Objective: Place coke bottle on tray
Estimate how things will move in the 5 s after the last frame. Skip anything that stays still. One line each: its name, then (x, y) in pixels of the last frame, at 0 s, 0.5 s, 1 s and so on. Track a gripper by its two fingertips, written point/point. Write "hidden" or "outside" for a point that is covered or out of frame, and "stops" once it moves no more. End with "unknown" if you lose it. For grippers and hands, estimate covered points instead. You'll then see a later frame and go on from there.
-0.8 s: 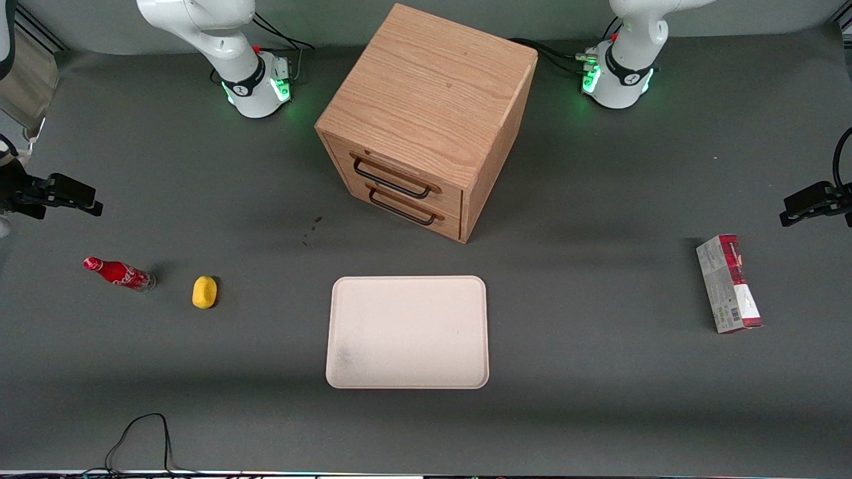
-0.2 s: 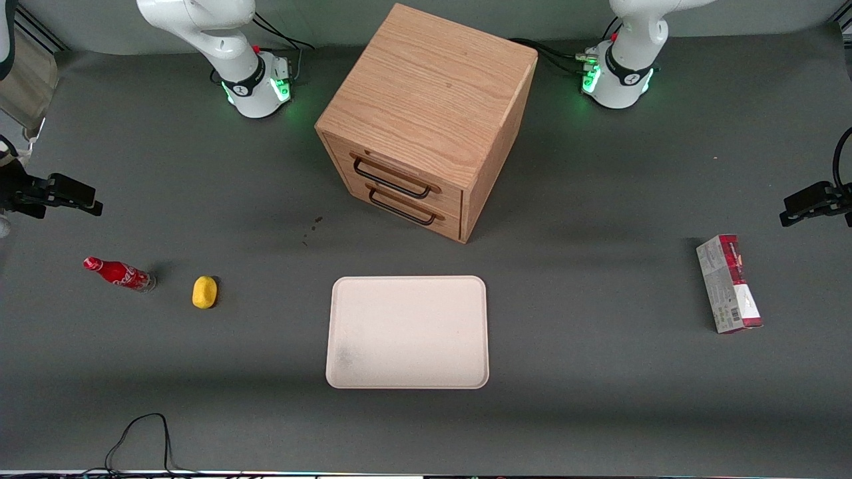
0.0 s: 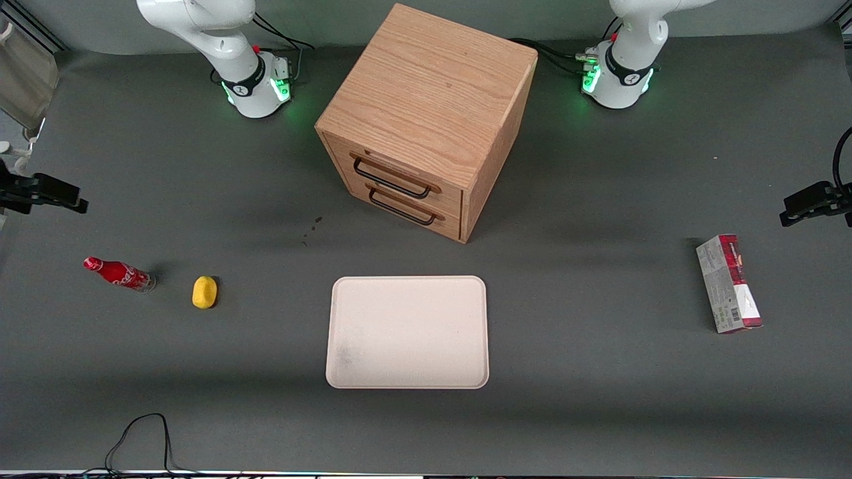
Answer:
gripper: (33, 209)/(84, 208) outside/(6, 188) outside/(22, 188) (7, 224)/(54, 220) (30, 245)/(74, 240) (51, 265)/(93, 261) (73, 261)/(112, 257) (81, 266)/(119, 259) (82, 270)/(114, 263) (95, 269)/(108, 266) (46, 263)/(60, 259)

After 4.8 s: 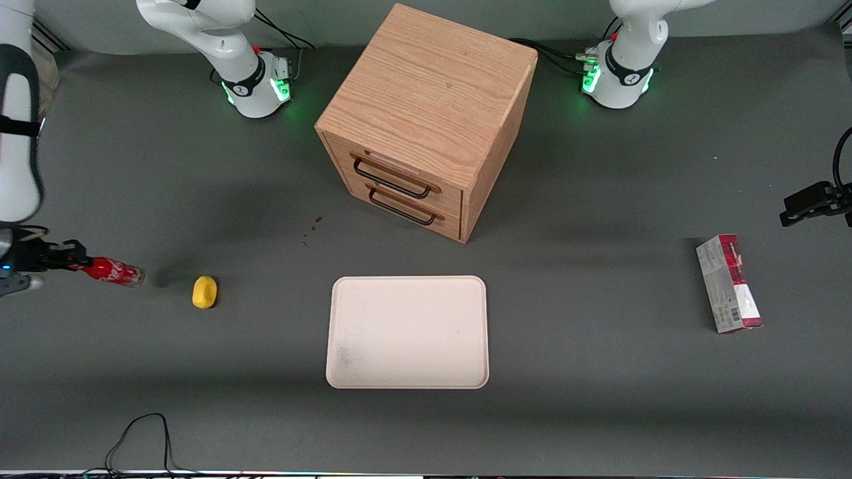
red coke bottle: (111, 271) (134, 266) (158, 260) (182, 255) (233, 281) (286, 310) (333, 338) (344, 347) stops
gripper: (77, 266)/(91, 263) outside/(6, 231) outside (135, 243)/(153, 237) (261, 248)/(279, 243) (294, 301)/(310, 296) (308, 332)/(322, 328) (325, 343)/(338, 339) (315, 346)/(346, 337) (282, 310)/(327, 303) (205, 257)/(257, 256)

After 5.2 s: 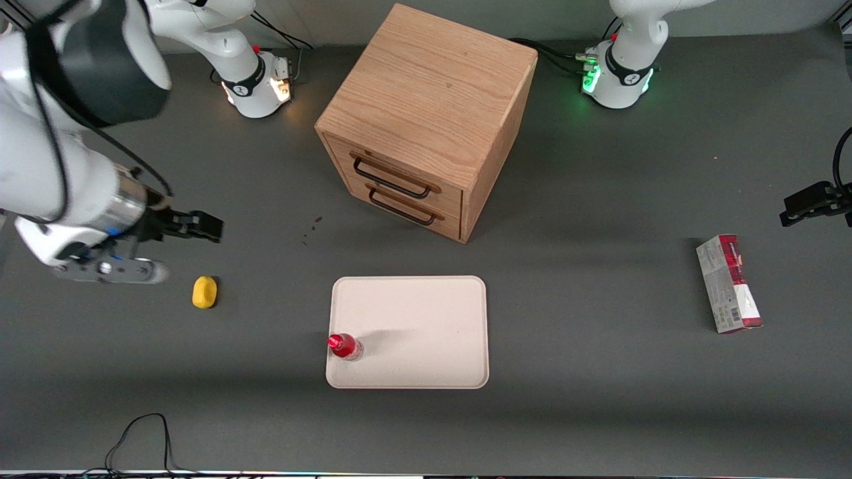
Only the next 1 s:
gripper: (163, 235)/(215, 237) (92, 219)/(140, 226) (60, 207)/(110, 209)

